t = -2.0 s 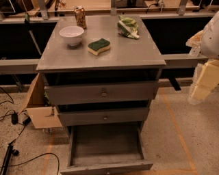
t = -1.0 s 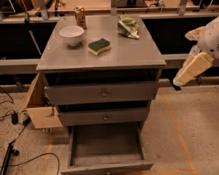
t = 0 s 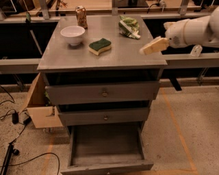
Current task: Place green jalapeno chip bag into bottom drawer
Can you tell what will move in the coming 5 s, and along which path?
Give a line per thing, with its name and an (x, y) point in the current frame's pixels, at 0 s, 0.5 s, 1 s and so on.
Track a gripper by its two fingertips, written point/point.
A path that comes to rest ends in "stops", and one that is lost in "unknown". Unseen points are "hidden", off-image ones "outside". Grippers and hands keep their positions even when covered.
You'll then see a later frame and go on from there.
green jalapeno chip bag: (128, 28) (128, 28) (128, 28) (128, 28) (128, 28) (128, 28) (128, 28) (131, 27) (136, 29) (138, 31) (136, 35)
robot gripper: (142, 52)/(165, 25) (136, 48)/(160, 27) (128, 46)/(154, 26) (121, 43)/(148, 24) (117, 37)/(144, 21) (117, 33)/(142, 20) (120, 30)/(136, 22) (125, 28)/(132, 24) (132, 28)/(135, 26) (135, 31)/(137, 28) (134, 34)/(136, 31)

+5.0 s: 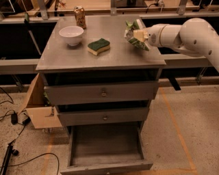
green jalapeno chip bag: (136, 35) (133, 38) (130, 41) (128, 49) (129, 61) (129, 95) (126, 122) (124, 126) (122, 131) (116, 125) (109, 120)
robot gripper: (134, 34)/(136, 31) (131, 38)/(133, 35) (128, 41)/(130, 38) (126, 48)/(128, 45) (126, 58)/(127, 56) (128, 86)/(130, 85) (126, 111)/(128, 111) (124, 117)/(126, 117) (122, 122)/(124, 123) (116, 118)/(118, 119) (111, 113)/(112, 115)

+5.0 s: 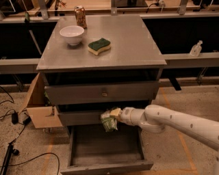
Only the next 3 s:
green jalapeno chip bag: (109, 120) (114, 142) (113, 147) (110, 145) (108, 140) (113, 143) (118, 145)
robot gripper: (111, 113)/(112, 115) (114, 134)/(115, 135) (112, 140)/(114, 142) (109, 137)/(111, 139) (107, 133)/(108, 135) (110, 131)/(113, 141) (113, 130)/(119, 148)

